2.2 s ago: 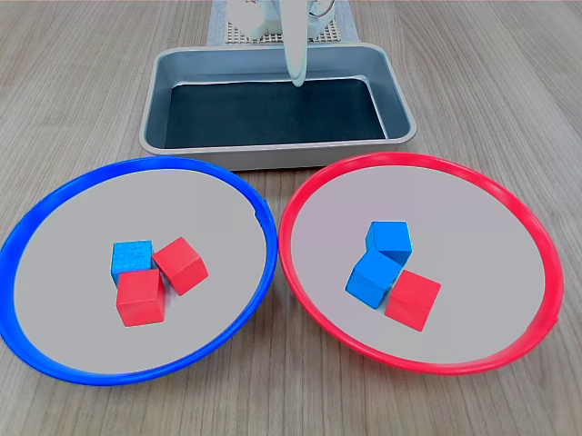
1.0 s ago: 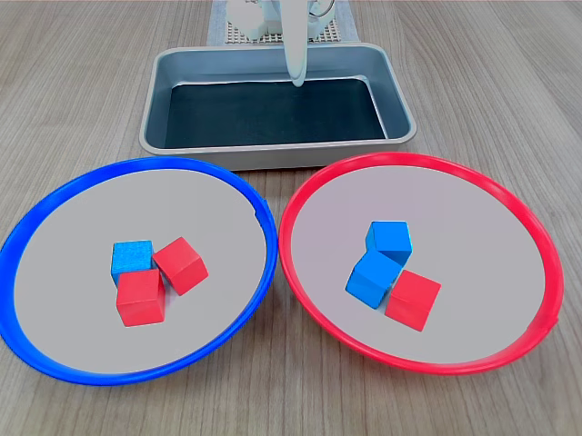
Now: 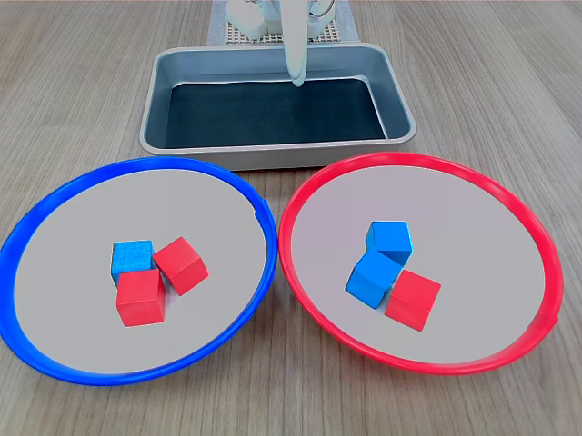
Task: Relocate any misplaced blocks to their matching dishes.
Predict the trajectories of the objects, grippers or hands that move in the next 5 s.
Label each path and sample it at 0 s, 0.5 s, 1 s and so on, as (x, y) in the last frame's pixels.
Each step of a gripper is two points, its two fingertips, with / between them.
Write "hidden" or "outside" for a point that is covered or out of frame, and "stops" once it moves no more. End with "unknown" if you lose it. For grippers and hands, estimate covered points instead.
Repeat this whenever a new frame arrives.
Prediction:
red cube: (180, 266) (180, 266) (180, 266) (180, 266) (180, 266) (180, 266) (180, 266) (179, 264) (237, 213) (363, 171) (448, 246)
white robot gripper: (298, 85)/(296, 77) (298, 85)/(296, 77) outside outside (189, 168)/(216, 182) (180, 215)/(209, 240) (179, 236)/(211, 270) (176, 244)/(207, 282) (225, 205)/(263, 235) (339, 174)/(396, 192) (420, 245)/(478, 264)

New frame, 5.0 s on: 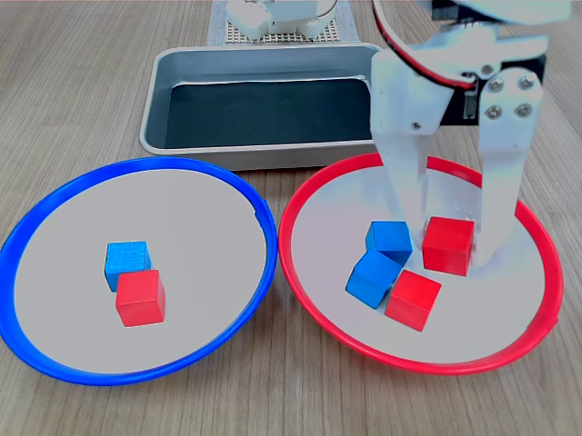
red cube: (448, 246) (454, 275) (457, 281) stops
blue cube: (389, 243) (389, 243) (389, 243) (387, 243) (387, 243) (387, 243) (387, 243) (388, 241) (375, 229) (306, 193) (239, 163)
white robot gripper: (420, 245)/(478, 264) (426, 272)/(484, 291) (423, 253)/(492, 271) (402, 197)/(487, 212) (355, 202)/(437, 221) (353, 230)/(428, 245) (353, 247)/(420, 256) (357, 253)/(414, 256) (348, 241)/(403, 246) (280, 208)/(334, 216) (216, 179)/(266, 191)

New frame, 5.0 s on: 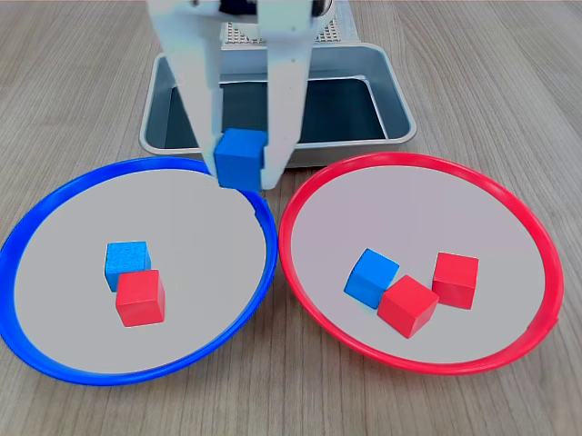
blue cube: (241, 160) (215, 199) (192, 231) (184, 258) (183, 263) (183, 267) (183, 265) (185, 262) (179, 247) stops
white robot gripper: (217, 177)/(268, 188) (196, 209)/(240, 230) (172, 234)/(214, 258) (164, 241)/(222, 263) (123, 254)/(199, 266) (80, 267)/(173, 268) (85, 281)/(170, 292) (88, 287)/(169, 298) (98, 297)/(176, 303) (101, 300)/(176, 305) (104, 303)/(175, 306)

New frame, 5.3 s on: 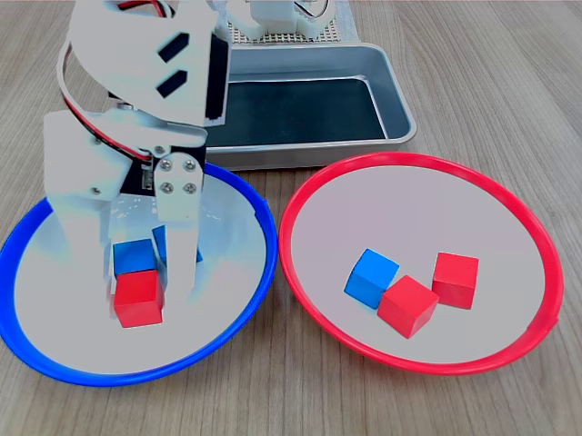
red cube: (139, 299) (152, 282) (166, 266) (263, 240) (381, 211) (415, 217) (423, 236) (430, 247) stops
speckled blue cube: (135, 263) hidden hidden hidden (150, 261) stops
white robot gripper: (105, 304)/(175, 307) (118, 289)/(187, 298) (131, 275)/(199, 289) (229, 251)/(295, 258) (348, 226)/(412, 222) (385, 230)/(446, 221) (394, 243)/(453, 234) (398, 239)/(466, 236) (380, 196)/(451, 200) (343, 176)/(399, 182) (324, 189)/(347, 208)

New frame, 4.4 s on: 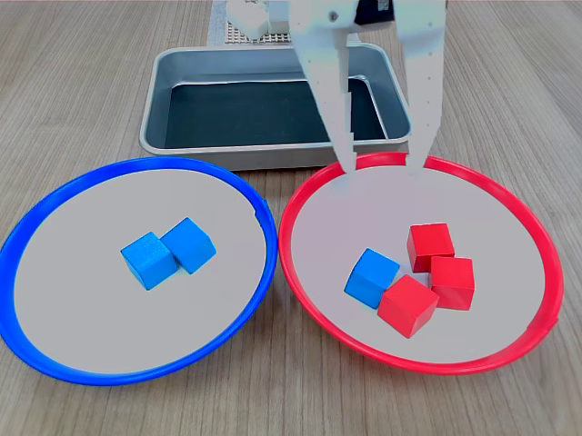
blue cube: (372, 278) (372, 278) (372, 278) (373, 276) (375, 277) (376, 278) (376, 278) (376, 278) (381, 271) (376, 263) (363, 225)
white robot gripper: (350, 173)/(413, 175) (316, 190)/(343, 208) (353, 186)/(362, 209) (336, 211)/(339, 241) (350, 229)/(349, 265) (354, 244)/(348, 285) (353, 253)/(343, 296) (367, 257)/(358, 307) (383, 255)/(376, 300) (379, 251)/(369, 292) (366, 218)/(359, 255)

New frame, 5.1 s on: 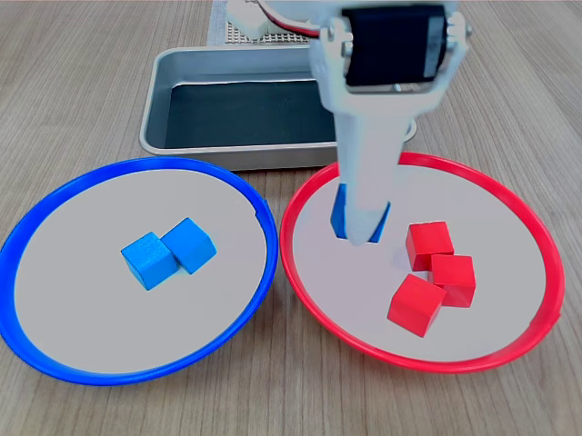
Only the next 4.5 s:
blue cube: (360, 213) (180, 203) (146, 232) (159, 268) (179, 273) (168, 302) stops
white robot gripper: (363, 207)/(357, 244) (185, 200)/(170, 235) (153, 223)/(135, 263) (164, 256)/(152, 300) (181, 262)/(176, 306) (187, 247)/(183, 296) (218, 84)/(210, 98) outside (285, 42)/(284, 30) (289, 62)/(286, 53)

